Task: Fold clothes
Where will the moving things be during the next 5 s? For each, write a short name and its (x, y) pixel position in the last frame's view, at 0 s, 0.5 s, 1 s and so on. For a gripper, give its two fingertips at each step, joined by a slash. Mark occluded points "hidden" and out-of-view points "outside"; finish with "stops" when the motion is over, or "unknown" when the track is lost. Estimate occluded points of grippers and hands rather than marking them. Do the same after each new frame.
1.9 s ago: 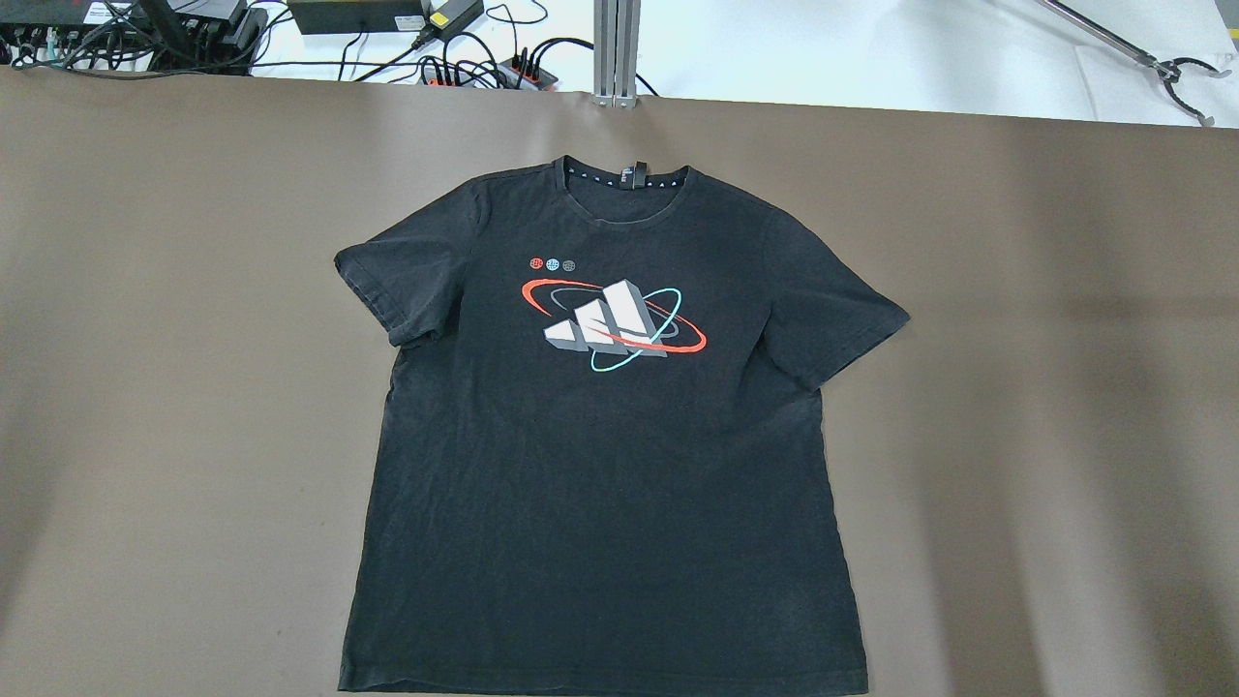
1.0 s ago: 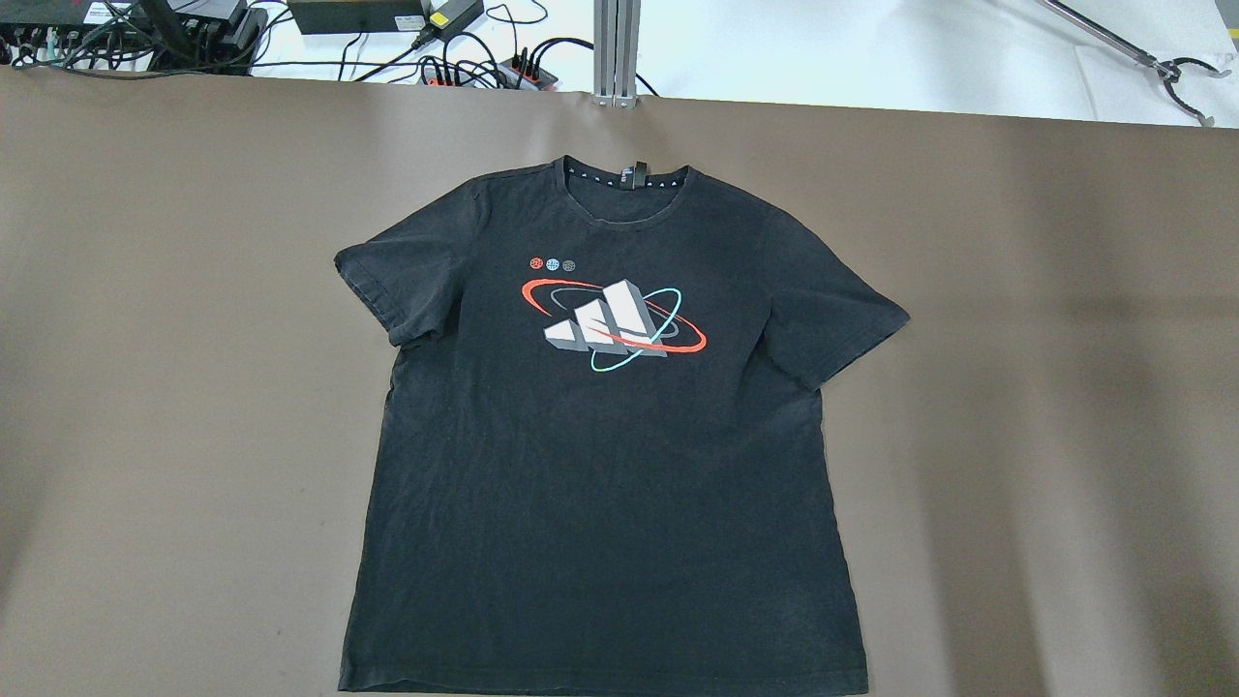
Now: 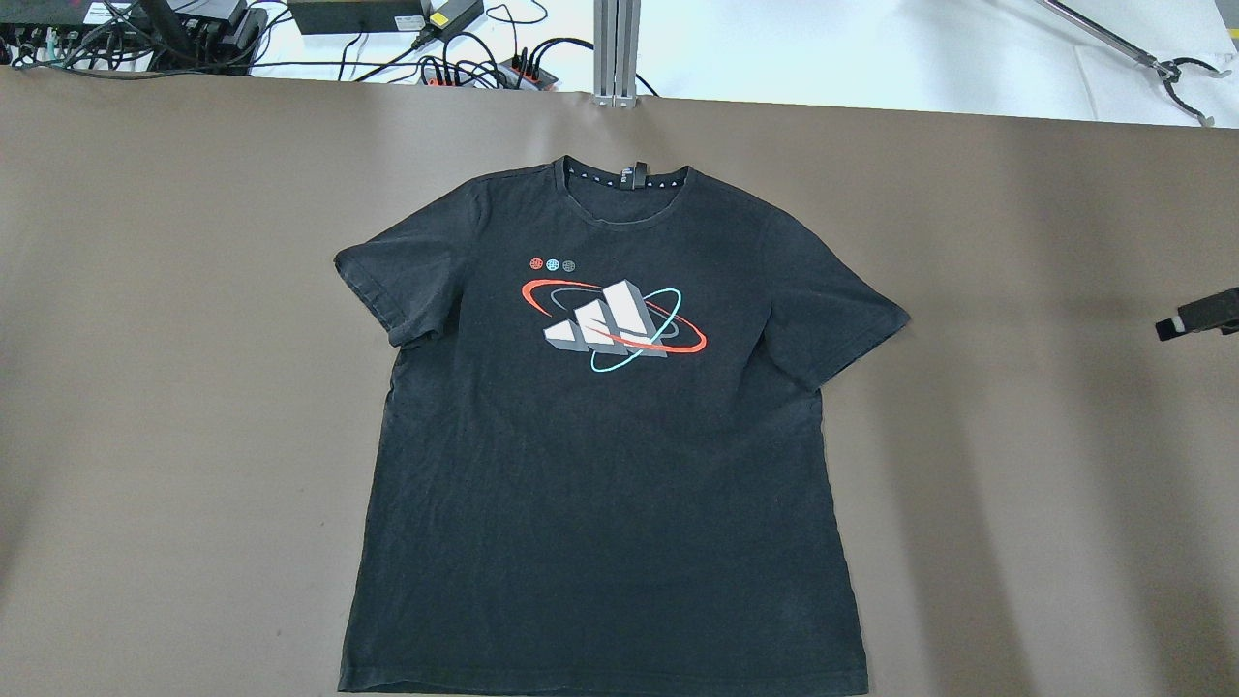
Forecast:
robot's left gripper: outside outside outside outside outside outside outside outside outside outside outside/(12, 267)
robot's right gripper: (1173, 330)/(1232, 324) (1022, 304)/(1079, 309) (942, 295)/(1000, 303) (900, 306)/(950, 316) (889, 318)/(933, 327) (899, 317)/(902, 318) (830, 298)/(830, 298) (751, 286)/(752, 287) (713, 285)/(715, 286) (679, 306)/(730, 321) (677, 343)/(738, 359)

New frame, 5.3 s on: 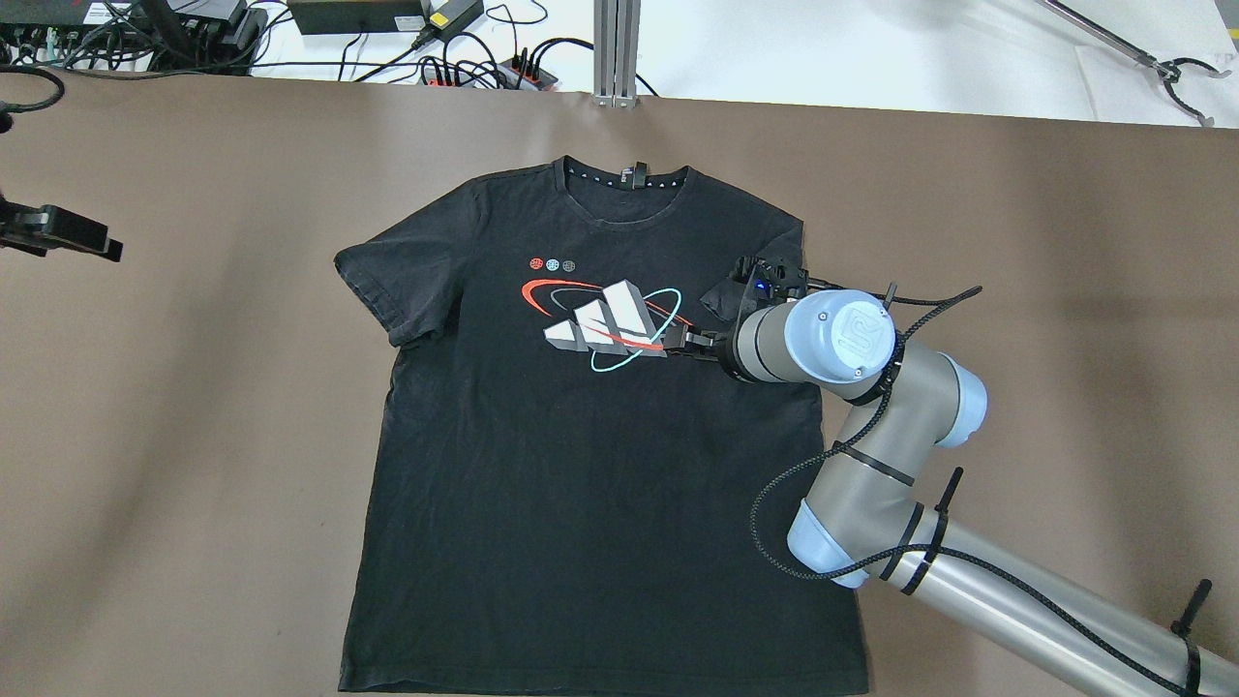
robot's left gripper: (49, 250)/(118, 254) (223, 251)/(279, 247) (299, 254)/(348, 247) (328, 259)/(365, 253) (370, 268)/(372, 267) (429, 256)/(431, 255) (543, 266)/(545, 265) (551, 270)/(553, 270) (527, 277)/(546, 271) (412, 380)/(467, 364) (361, 447)/(418, 431)
robot's right gripper: (679, 348)/(739, 363) (680, 349)/(741, 364) (679, 348)/(739, 363) (679, 348)/(739, 363) (683, 349)/(744, 364) (693, 354)/(753, 369) (703, 360)/(763, 374) (704, 360)/(763, 374) (709, 362)/(770, 377) (757, 427)/(821, 451) (830, 562)/(887, 592)

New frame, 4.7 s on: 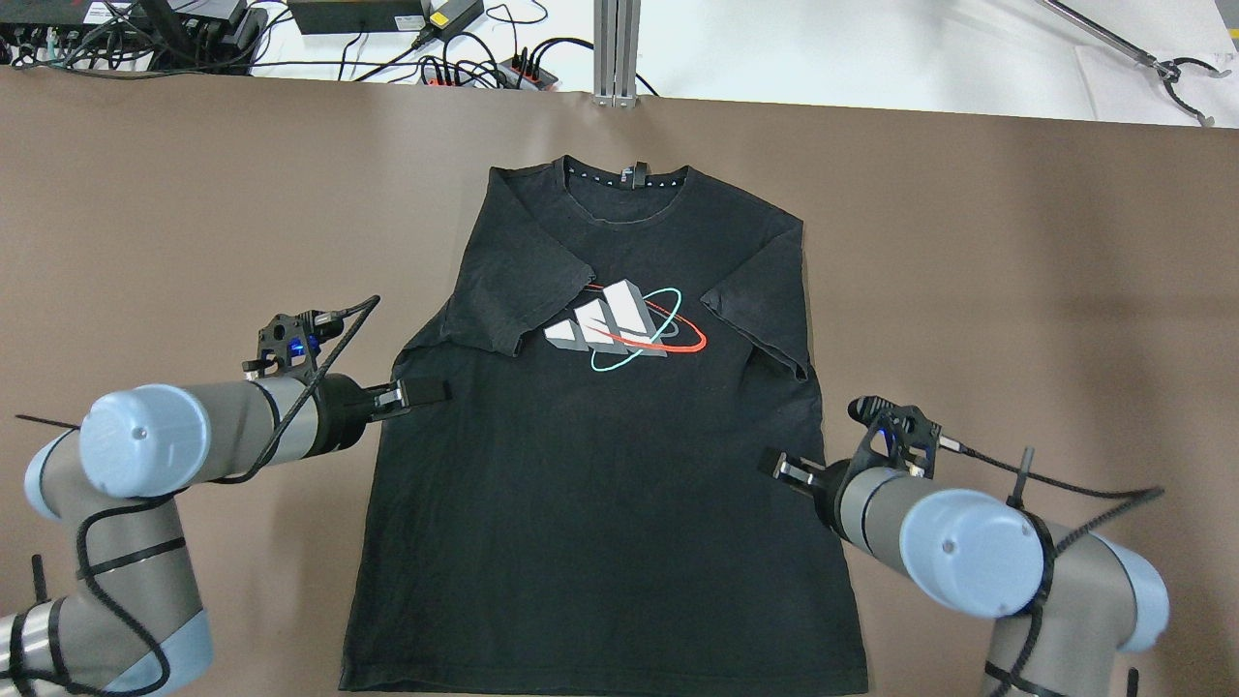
robot's left gripper: (392, 410)/(448, 393) (356, 455)/(413, 439) (363, 470)/(421, 456) (363, 470)/(421, 456) (360, 469)/(418, 455) (359, 471)/(417, 456) (322, 549)/(377, 527) (319, 681)/(361, 667) outside/(357, 694) outside/(358, 694) (339, 695)/(364, 688)
robot's right gripper: (775, 465)/(837, 493) (849, 599)/(901, 626) (857, 648)/(899, 670) (856, 665)/(882, 679) (853, 682)/(876, 694) (862, 692)/(862, 693) stops

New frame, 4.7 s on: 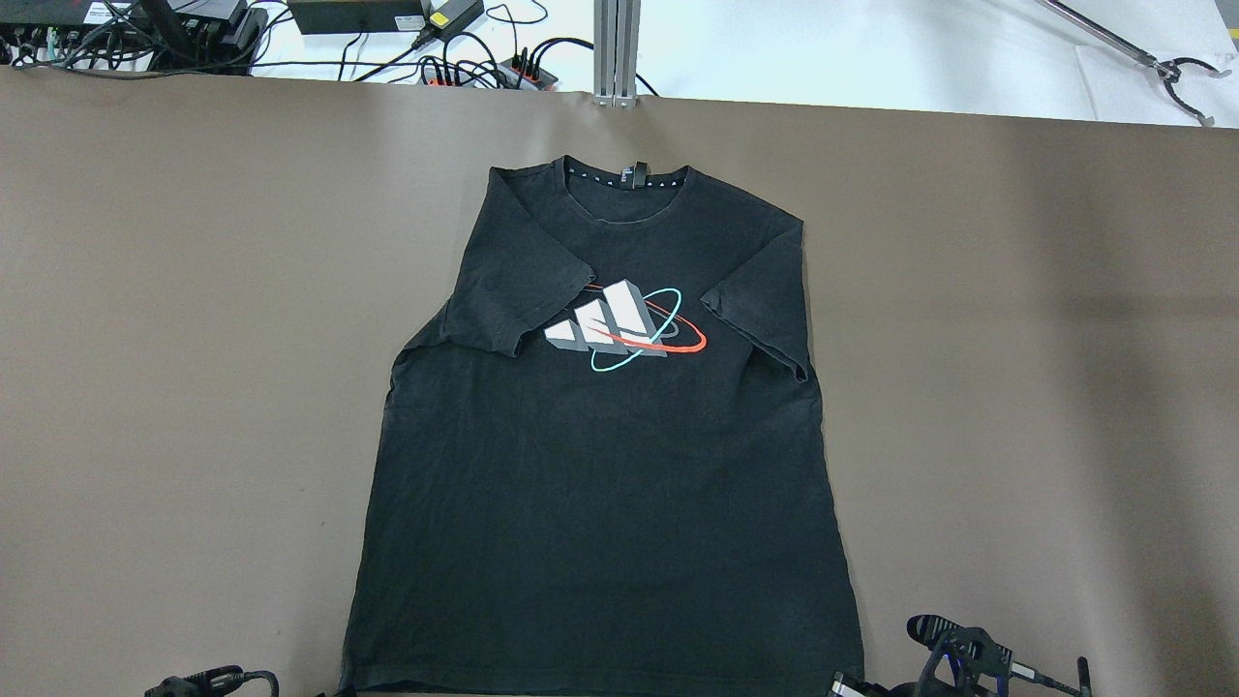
black T-shirt: (608, 443) (608, 443) (608, 443) (608, 432) (608, 414) (610, 390) (621, 348) (619, 328) (617, 313) (617, 301) (615, 296)
robot's left gripper: outside/(358, 693) (343, 691)/(365, 684) (352, 673)/(354, 672) (356, 694)/(357, 694) (373, 643)/(375, 643) (400, 481)/(401, 480) (374, 384)/(376, 384) (362, 319)/(364, 318) (382, 248)/(384, 247) (401, 220)/(402, 219) (407, 208)/(408, 208)
robot's right gripper: (860, 692)/(861, 692) (861, 691)/(862, 691) (862, 690)/(863, 691) outside (812, 631)/(813, 632) (837, 447)/(838, 447) (883, 340)/(884, 340) (860, 260)/(860, 261) (837, 199)/(838, 199) stops

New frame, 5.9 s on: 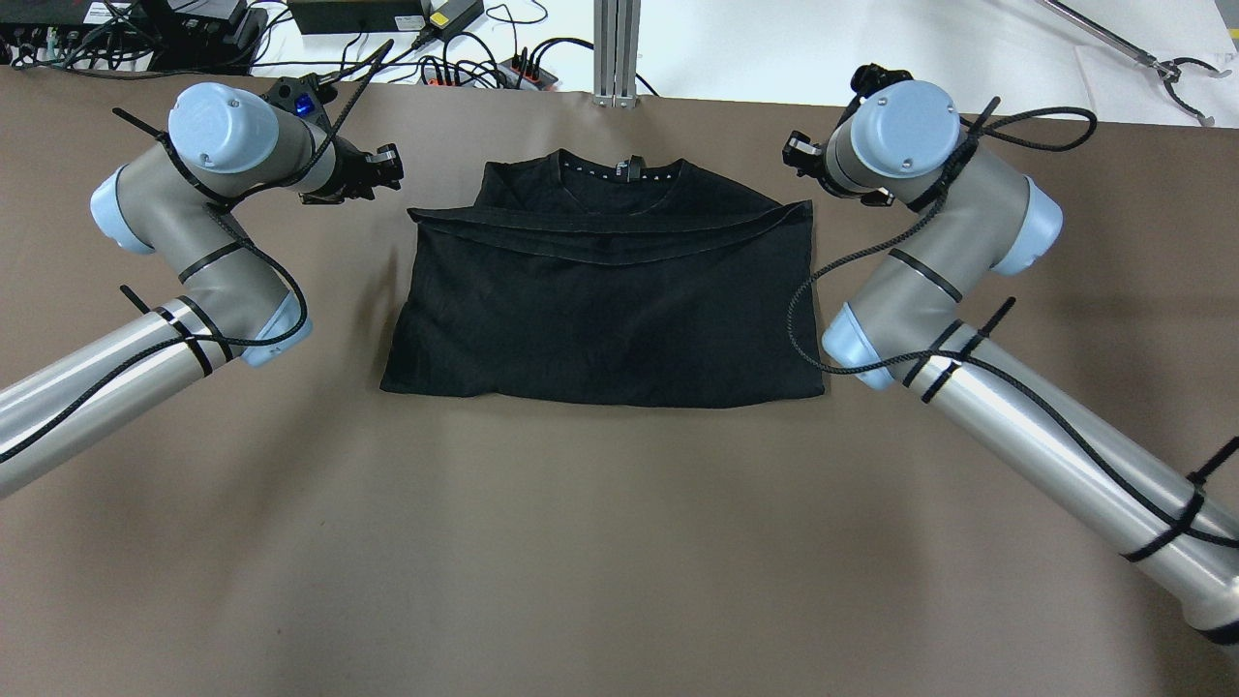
black T-shirt: (610, 288) (610, 288) (610, 288) (610, 288) (610, 290) (625, 325) (652, 448) (660, 515) stops
robot's left gripper: (374, 194)/(397, 184) (380, 187)/(405, 177) (386, 181)/(411, 170) (387, 177)/(413, 166) (389, 177)/(416, 166) (393, 178)/(419, 167) (393, 180)/(420, 168) (402, 182)/(429, 171) (411, 206)/(439, 192) (391, 328)/(417, 314) (392, 403)/(417, 389)
robot's right gripper: (809, 174)/(840, 190) (800, 312)/(844, 333) (799, 378)/(842, 399) (796, 374)/(832, 395) (797, 380)/(816, 392) (808, 444)/(810, 445) (751, 624)/(754, 626) outside outside (725, 632)/(801, 669) (728, 596)/(799, 633)

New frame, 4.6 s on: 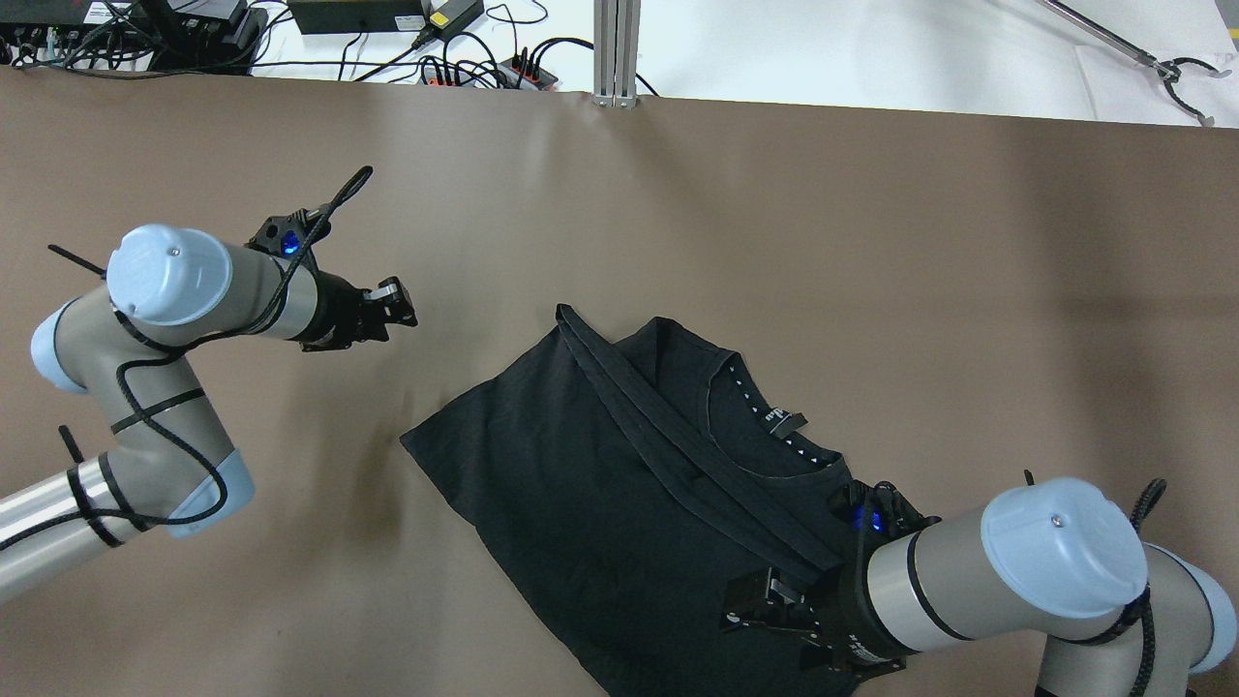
black T-shirt: (660, 515) (660, 515) (660, 515) (660, 515) (660, 515) (638, 498) (613, 479) (607, 459) (606, 438) (604, 418) (604, 410)
robot's left gripper: (387, 338)/(413, 324) (395, 409)/(420, 395) (406, 442)/(431, 427) (394, 451)/(419, 435) (404, 450)/(424, 438) (403, 431)/(405, 430) (402, 318)/(404, 317) (508, 194)/(510, 193) (549, 172)/(556, 168) (505, 190)/(550, 164) (487, 197)/(538, 165)
robot's right gripper: (725, 623)/(800, 661) (728, 594)/(799, 631) (730, 589)/(801, 626) (731, 590)/(801, 627) (731, 589)/(801, 626) (730, 588)/(800, 625) (729, 575)/(798, 611) (720, 567)/(789, 603) (708, 540)/(776, 576) (675, 502)/(740, 536) (674, 574)/(729, 574)

